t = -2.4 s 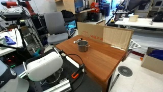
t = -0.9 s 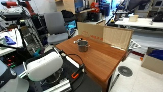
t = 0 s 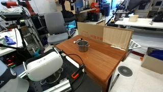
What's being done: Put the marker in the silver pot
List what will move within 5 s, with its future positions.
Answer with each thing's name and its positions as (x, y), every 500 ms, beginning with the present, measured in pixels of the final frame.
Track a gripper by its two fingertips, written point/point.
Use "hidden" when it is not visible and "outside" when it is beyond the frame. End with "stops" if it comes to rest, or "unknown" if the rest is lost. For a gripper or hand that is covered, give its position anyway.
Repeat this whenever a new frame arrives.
white marker with black cap: (78, 41) (78, 41) (78, 41) (78, 41) (78, 41) (78, 41) (78, 41) (78, 40) (78, 40) (78, 39) (77, 37)
gripper: (72, 10)/(65, 11) (77, 17)/(70, 17) (78, 23)/(71, 22) (78, 30)/(72, 29) (77, 35)/(72, 33) (79, 38)/(73, 37) (81, 40)/(76, 39) (81, 41)/(77, 41) (80, 41)/(79, 41) (80, 41)/(79, 41) (79, 37)/(77, 37)

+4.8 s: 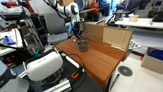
white marker with black cap: (78, 39) (77, 35) (77, 32) (78, 31) (80, 33) (82, 33) (83, 35) (85, 39) (85, 42) (85, 43) (85, 43)
gripper: (79, 39)/(78, 39) (78, 35)/(77, 35) (79, 31)/(77, 32) (79, 32)/(78, 32) (81, 32)/(80, 32) (83, 33)/(81, 33) (84, 36)/(83, 36) (87, 38)/(86, 38) (88, 41)/(87, 41) (89, 42)/(85, 41) (88, 41)/(83, 41)

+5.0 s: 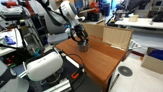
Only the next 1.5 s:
gripper: (88, 41)/(83, 41) (85, 38)/(80, 38) (82, 32)/(77, 31) (80, 30)/(75, 30)

